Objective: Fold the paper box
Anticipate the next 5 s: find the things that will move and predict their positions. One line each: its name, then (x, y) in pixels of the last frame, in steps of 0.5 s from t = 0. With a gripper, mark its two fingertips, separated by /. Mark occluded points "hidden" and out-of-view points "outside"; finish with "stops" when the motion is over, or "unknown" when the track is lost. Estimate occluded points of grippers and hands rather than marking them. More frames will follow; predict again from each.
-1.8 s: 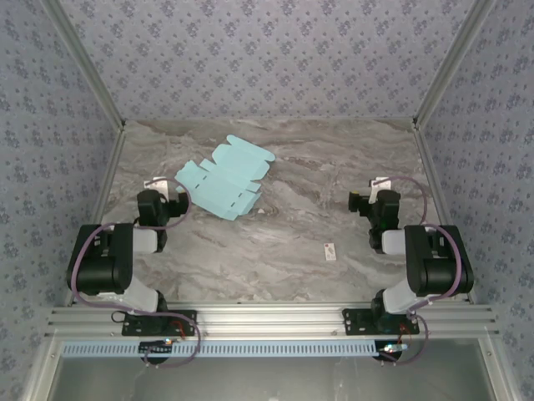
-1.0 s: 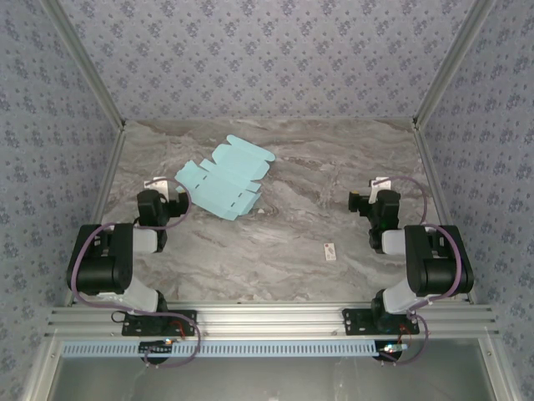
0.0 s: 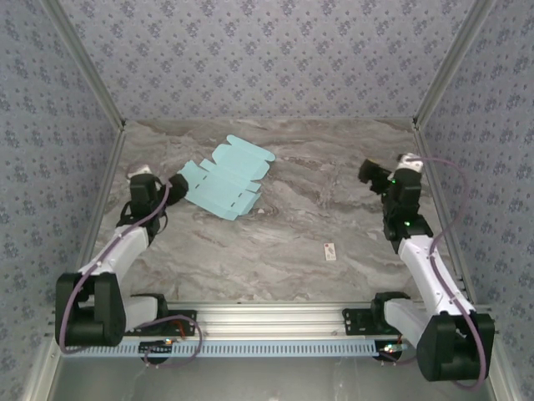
light blue paper box: (227, 178) (227, 178) (227, 178) (225, 169) (233, 138) (244, 148) (256, 169) (261, 180) (286, 150) (279, 128) (276, 132)
robot's left gripper: (158, 193)/(179, 180) (168, 209)/(185, 196) (179, 196)/(188, 190) (186, 186)/(188, 185) (192, 134)/(192, 134) (229, 140)/(229, 140) (243, 155)/(243, 155) (244, 153)/(244, 153) (200, 132)/(219, 150) (215, 125)/(230, 136) (226, 107)/(234, 116)
robot's right gripper: (370, 162)/(398, 174) (270, 190)/(292, 187) (259, 196)/(280, 191) (260, 196)/(282, 191) (278, 154)/(299, 142) (279, 153)/(294, 127) (272, 164)/(276, 143) (273, 162)/(274, 160) (314, 138)/(315, 137) (322, 120)/(322, 119) (319, 121)/(319, 120)

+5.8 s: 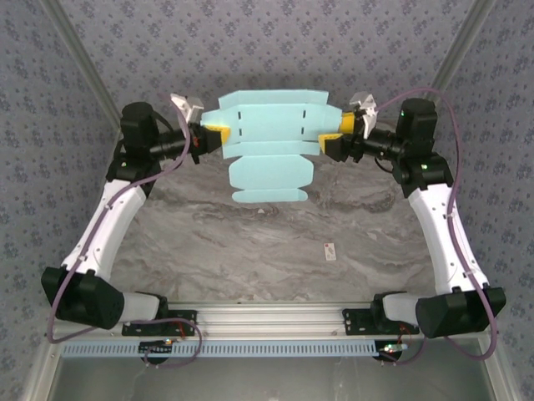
light blue paper box: (271, 140) (266, 177) (269, 188) (270, 191) (272, 191) (273, 189) (274, 189) (278, 198) (286, 192) (286, 200) (289, 201)
robot's left gripper: (229, 130)/(229, 130) (237, 164)/(237, 164) (240, 170)/(240, 171) (240, 169)/(240, 170) (240, 160)/(240, 160) (242, 157)/(242, 157) (243, 157)/(243, 157) (227, 152)/(235, 153) (243, 175)/(254, 178) (279, 204)/(286, 207) (285, 204)/(290, 206)
robot's right gripper: (319, 137)/(331, 123) (304, 149)/(316, 123) (293, 159)/(295, 151) (291, 157)/(292, 155) (287, 150)/(288, 150) (287, 150)/(287, 149) (288, 150)/(288, 150) (302, 168)/(302, 167) (314, 170)/(314, 170) (315, 179)/(315, 179) (315, 181)/(316, 181)

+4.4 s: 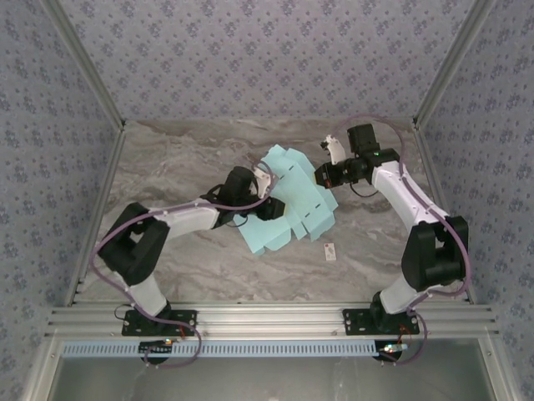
light blue paper box: (286, 200) (288, 201) (293, 202) (294, 203) (291, 205) (290, 207) (292, 208) (293, 206) (288, 209) (283, 211) (279, 214)
robot's left gripper: (278, 204)/(285, 207) (285, 203)/(290, 205) (288, 206)/(293, 207) (291, 203)/(296, 204) (292, 201)/(297, 203) (284, 204)/(288, 207) (288, 204)/(292, 207) (280, 202)/(288, 206) (261, 214)/(268, 215) (258, 216)/(264, 217) (252, 215)/(260, 215)
robot's right gripper: (315, 179)/(315, 179) (315, 181)/(316, 181) (314, 183)/(315, 183) (310, 186)/(311, 185) (311, 182)/(312, 182) (312, 185)/(313, 184) (312, 184)/(312, 184) (313, 179)/(314, 179) (305, 180)/(305, 179) (298, 190)/(298, 189) (293, 192)/(293, 191)

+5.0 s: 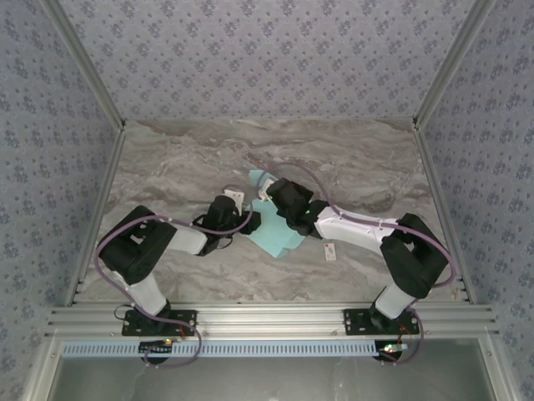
light blue paper box: (279, 214) (280, 208) (281, 193) (280, 193) (279, 193) (277, 194) (276, 196) (274, 197) stops
robot's left gripper: (252, 215)/(259, 215) (232, 190)/(243, 191) (242, 172)/(256, 179) (243, 171)/(257, 177) (250, 178)/(258, 183) (254, 183)/(259, 188) (257, 189)/(265, 196) (269, 198)/(275, 208) (240, 176)/(251, 183) (247, 182)/(255, 187) (237, 175)/(249, 181)
robot's right gripper: (293, 192)/(293, 191) (298, 181)/(298, 181) (300, 169)/(301, 169) (300, 172)/(300, 172) (304, 169)/(304, 168) (303, 168)/(304, 168) (302, 171)/(302, 170) (298, 172)/(299, 172) stops

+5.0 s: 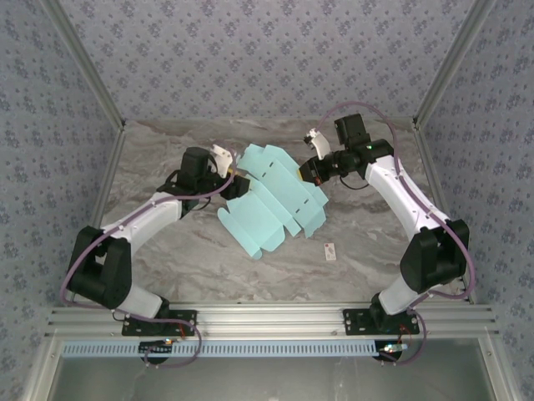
light blue paper box: (272, 200) (274, 202) (277, 204) (277, 205) (270, 208) (270, 211) (274, 214) (277, 217) (278, 215) (277, 215) (275, 219)
robot's left gripper: (237, 175)/(249, 181) (247, 183)/(255, 188) (258, 190)/(265, 196) (260, 189)/(268, 196) (249, 167)/(258, 175) (259, 167)/(265, 174) (264, 172)/(270, 180) (248, 172)/(257, 181) (202, 175)/(219, 175) (198, 189)/(214, 185) (203, 190)/(218, 186)
robot's right gripper: (298, 175)/(299, 174) (298, 175)/(299, 174) (298, 176)/(299, 176) (300, 178)/(301, 178) (292, 179)/(292, 179) (287, 182)/(288, 182) (288, 184)/(288, 183) (293, 185)/(293, 185) (291, 181)/(291, 180) (286, 180)/(287, 179) (287, 184)/(287, 183)

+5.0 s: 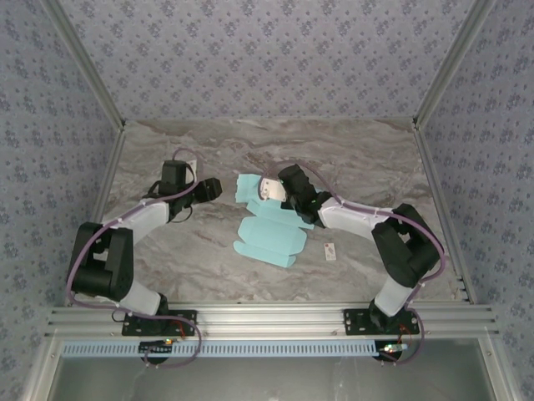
light blue paper box: (275, 219) (274, 221) (274, 223) (273, 225) (276, 221) (279, 215) (283, 215) (285, 214) stops
robot's left gripper: (203, 190)/(219, 186) (204, 190)/(219, 186) (204, 189)/(219, 185) (204, 187)/(219, 183) (207, 188)/(222, 184) (223, 182)/(235, 179) (240, 191)/(250, 191) (247, 194)/(256, 198) (249, 195)/(258, 201) (257, 190)/(264, 197) (260, 191)/(267, 197)
robot's right gripper: (287, 183)/(287, 183) (287, 174)/(287, 173) (282, 183)/(283, 183) (281, 194)/(281, 193) (283, 190)/(283, 189) (285, 184)/(285, 184) (286, 184)/(286, 183) (287, 183)/(287, 183) (289, 183)/(289, 183) stops

